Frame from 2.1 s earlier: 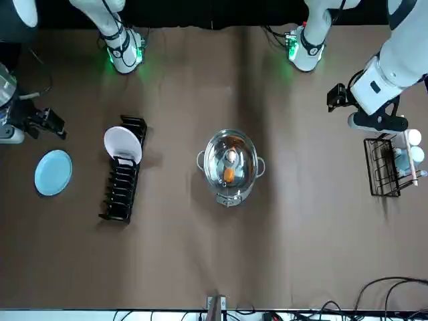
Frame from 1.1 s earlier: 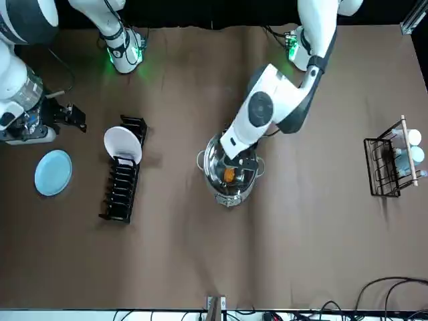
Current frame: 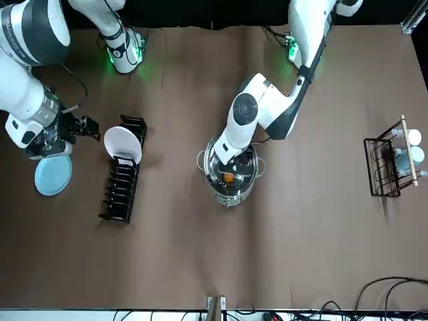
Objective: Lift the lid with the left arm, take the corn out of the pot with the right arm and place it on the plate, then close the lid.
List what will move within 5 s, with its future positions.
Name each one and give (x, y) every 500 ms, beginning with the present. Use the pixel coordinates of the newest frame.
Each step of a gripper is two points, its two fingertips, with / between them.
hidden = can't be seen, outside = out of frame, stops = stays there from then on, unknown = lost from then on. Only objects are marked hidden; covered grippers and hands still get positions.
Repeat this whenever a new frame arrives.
glass pot lid: (231, 162) (233, 163) (243, 164) (278, 169) (309, 177) (313, 177) (317, 177) stops
left gripper: (98, 140)/(100, 134) (119, 127)/(122, 121) (139, 118)/(142, 112) (158, 126)/(161, 120) (184, 142)/(188, 136) (203, 147)/(208, 142) (221, 152)/(228, 148) (230, 156)/(239, 154) (228, 159)/(241, 158) (227, 162)/(240, 161) (226, 164)/(238, 164)
right gripper: (228, 159)/(233, 153) (230, 159)/(236, 154) (241, 159)/(246, 154) (277, 165)/(280, 159) (307, 174)/(308, 167) (311, 174)/(313, 167) (316, 174)/(317, 168) stops

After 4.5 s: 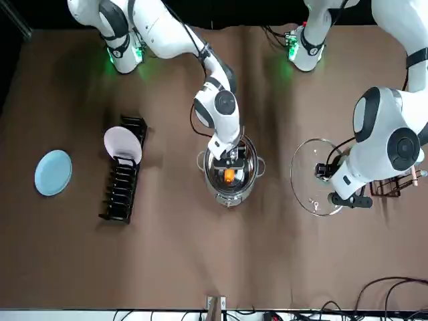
glass pot lid: (319, 177) (319, 177) (319, 177) (316, 177) (286, 166) (259, 160) (244, 162) (231, 162) stops
orange corn cob: (230, 165) (230, 165) (231, 165) (231, 162) (214, 167) (165, 177) (100, 188) (44, 191) (41, 181) (47, 175) (49, 174)
left gripper: (227, 162)/(240, 161) (226, 164)/(238, 164) (227, 164)/(236, 164) (227, 161)/(236, 161) (210, 165)/(219, 164) (164, 174)/(171, 172) (104, 185)/(108, 181) (53, 190)/(53, 184) (50, 179)/(50, 174) (56, 174)/(55, 168) (57, 174)/(56, 167)
right gripper: (318, 175)/(319, 168) (318, 175)/(319, 168) (318, 175)/(319, 168) (315, 174)/(316, 167) (284, 162)/(287, 156) (257, 156)/(261, 151) (241, 157)/(246, 152) (229, 159)/(234, 153) (228, 159)/(234, 153) (227, 160)/(235, 152) (251, 159)/(253, 150)

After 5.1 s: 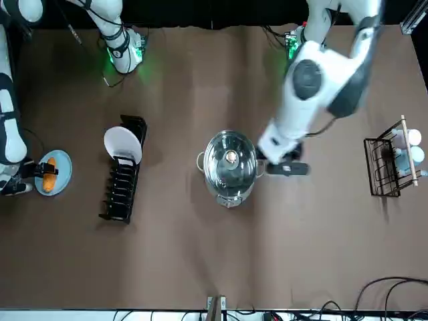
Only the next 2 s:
left gripper: (58, 175)/(56, 167) (39, 177)/(39, 171) (59, 180)/(58, 171) (56, 143)/(57, 136) (62, 113)/(64, 106)
right gripper: (259, 159)/(259, 149) (313, 132)/(312, 123) (329, 119)/(328, 110) (341, 114)/(340, 105) (344, 109)/(344, 100)

